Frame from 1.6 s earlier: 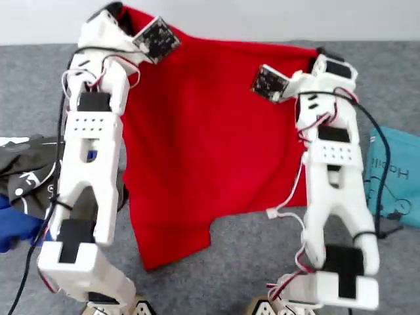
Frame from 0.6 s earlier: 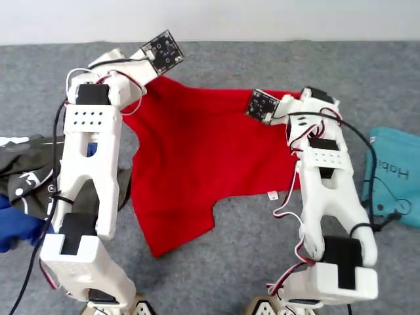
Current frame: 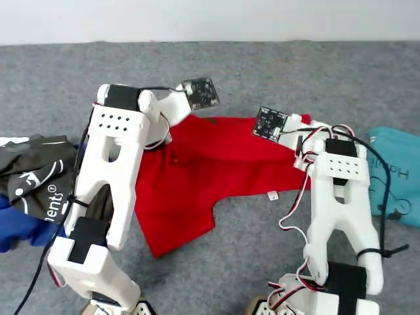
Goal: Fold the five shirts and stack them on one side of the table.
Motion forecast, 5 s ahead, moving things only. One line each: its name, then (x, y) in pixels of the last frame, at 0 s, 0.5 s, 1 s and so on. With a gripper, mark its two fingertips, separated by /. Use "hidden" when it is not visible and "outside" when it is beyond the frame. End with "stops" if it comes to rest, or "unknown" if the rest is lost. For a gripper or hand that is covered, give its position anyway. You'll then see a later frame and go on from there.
red shirt: (211, 169) (213, 172) (214, 175) (216, 178) (218, 179) (217, 178) (213, 174) stops
left gripper: (148, 143)/(152, 146) (150, 174)/(157, 181) (153, 206)/(161, 216) (149, 220)/(162, 231) (132, 170)/(150, 175) (139, 148)/(153, 151) (135, 145)/(144, 147) (140, 133)/(151, 135) (130, 133)/(140, 133) (106, 128)/(118, 127) (82, 123)/(95, 120)
right gripper: (310, 139)/(313, 136) (313, 152)/(317, 149) (316, 165)/(320, 162) (319, 172)/(324, 167) (313, 153)/(326, 143) (295, 138)/(306, 130) (285, 129)/(293, 123) (282, 121)/(290, 115) (279, 131)/(287, 125) (280, 128)/(288, 122) (281, 126)/(289, 120)

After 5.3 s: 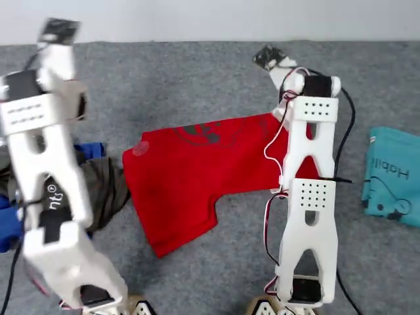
right gripper: (282, 124)/(290, 118) (225, 155)/(234, 145) (191, 195)/(201, 186) (197, 217)/(208, 210) (193, 214)/(205, 209) (183, 217)/(193, 209) (182, 218)/(191, 208) (169, 240)/(176, 226) (162, 249)/(167, 236) (162, 242)/(164, 236) (163, 226)/(165, 222)

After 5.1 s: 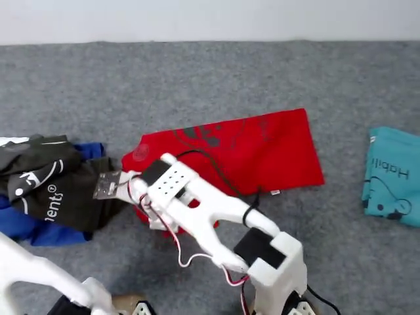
red shirt: (217, 170) (222, 162) (223, 159) (222, 160) (221, 161) stops
right gripper: (163, 222)/(165, 218) (165, 177)/(166, 172) (167, 166)/(169, 162) (171, 151)/(175, 142) (166, 150)/(174, 137) (163, 171)/(172, 158) (163, 201)/(173, 188) (161, 205)/(168, 195) (159, 209)/(164, 201) (161, 199)/(164, 194) (171, 180)/(175, 174)

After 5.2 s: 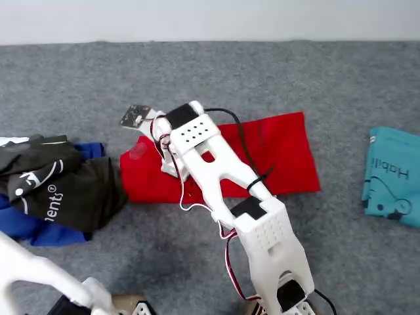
red shirt: (220, 163) (219, 166) (213, 174) (210, 177) stops
right gripper: (175, 175)/(179, 169) (167, 195)/(172, 186) (154, 204)/(161, 191) (148, 191)/(156, 177) (150, 192)/(158, 179) (137, 202)/(144, 189) (150, 203)/(159, 191) (172, 201)/(182, 191) (181, 207)/(192, 198) (173, 226)/(181, 217) (164, 246)/(170, 235)

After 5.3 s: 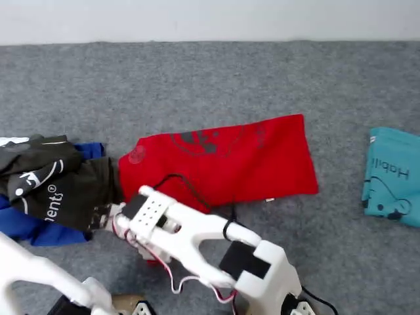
red shirt: (210, 177) (209, 179) (213, 175) (216, 170) (218, 167) stops
right gripper: (158, 257)/(163, 246) (156, 242)/(159, 237) (160, 210)/(165, 202) (165, 178)/(171, 168) (164, 166)/(172, 153) (158, 175)/(166, 162) (152, 169)/(160, 158) (165, 170)/(174, 159) (185, 174)/(194, 163) (190, 157)/(199, 145) (241, 159)/(251, 148)

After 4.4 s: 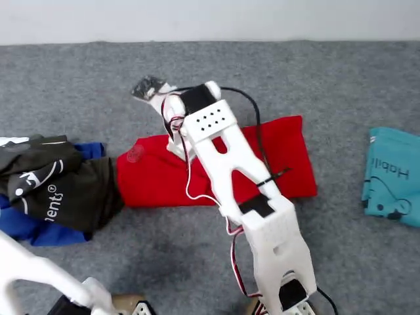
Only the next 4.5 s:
red shirt: (218, 167) (218, 167) (218, 167) (218, 167) (218, 167) (218, 167) (218, 167) (223, 169) (260, 175) (258, 173)
left gripper: outside (14, 204)/(22, 201) (65, 184)/(73, 184) (82, 183)/(90, 184) stops
right gripper: (180, 157)/(189, 145) (228, 158)/(238, 146) (282, 163)/(295, 155) (300, 169)/(314, 168) (288, 170)/(302, 169) (284, 159)/(299, 157) (283, 159)/(297, 158) (292, 166)/(299, 166) (337, 168)/(341, 169) (319, 152)/(324, 150)

